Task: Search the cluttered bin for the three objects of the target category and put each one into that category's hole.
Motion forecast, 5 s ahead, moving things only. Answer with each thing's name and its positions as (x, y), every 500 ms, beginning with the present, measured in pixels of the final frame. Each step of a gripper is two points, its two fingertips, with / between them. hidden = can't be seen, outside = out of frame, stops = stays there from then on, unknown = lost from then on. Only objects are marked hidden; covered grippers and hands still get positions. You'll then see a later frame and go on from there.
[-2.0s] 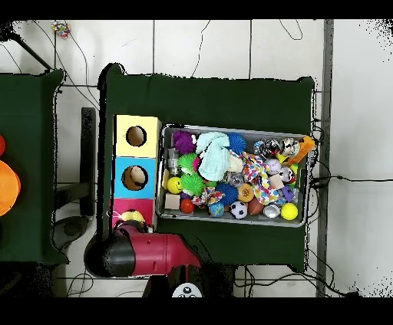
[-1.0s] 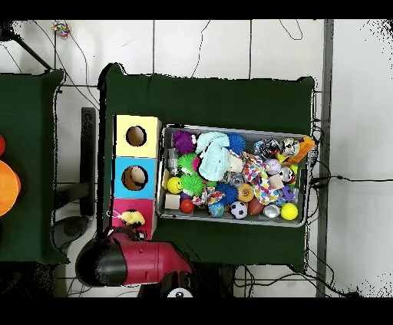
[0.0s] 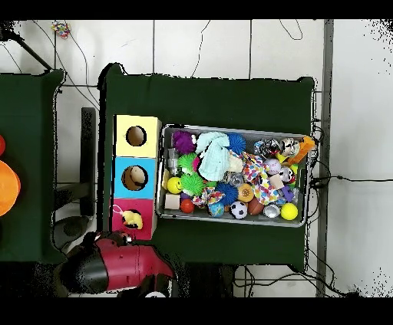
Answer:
gripper: (123, 231)/(123, 231) (123, 233)/(123, 233) (126, 230)/(126, 230) (127, 228)/(127, 228) (127, 227)/(127, 227) (128, 227)/(128, 227) (128, 227)/(128, 227) (129, 224)/(129, 224) (130, 225)/(130, 225) (133, 224)/(133, 224) (133, 223)/(133, 223)

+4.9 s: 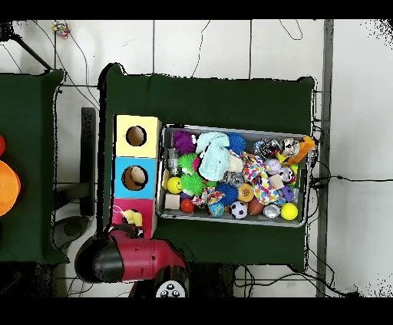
gripper: (133, 223)/(133, 223) (134, 223)/(134, 223) (136, 223)/(136, 223) (137, 223)/(137, 223) (138, 223)/(138, 223) (137, 223)/(137, 223) (135, 226)/(135, 226) (133, 228)/(133, 228) (133, 229)/(133, 229) (131, 222)/(131, 222) (126, 210)/(126, 210)

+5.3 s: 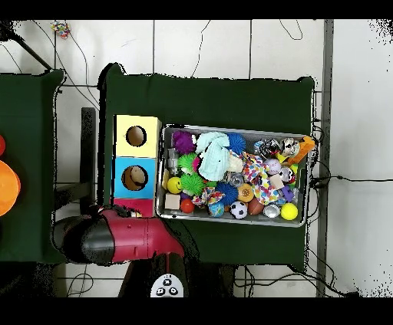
gripper: (125, 206)/(125, 206) (126, 202)/(126, 202) (131, 200)/(131, 200) (133, 200)/(133, 200) (134, 203)/(134, 203) (137, 205)/(137, 205) (139, 211)/(139, 211) (139, 217)/(139, 217) stops

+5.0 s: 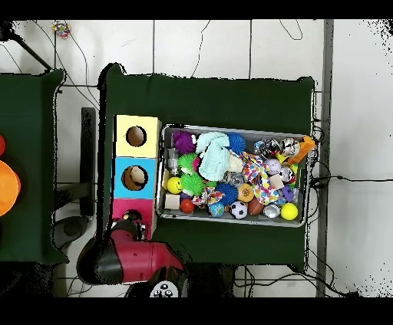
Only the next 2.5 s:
gripper: (137, 215)/(137, 215) (138, 217)/(138, 217) (139, 218)/(139, 218) (133, 221)/(133, 221) (121, 236)/(121, 236) (117, 230)/(117, 230)

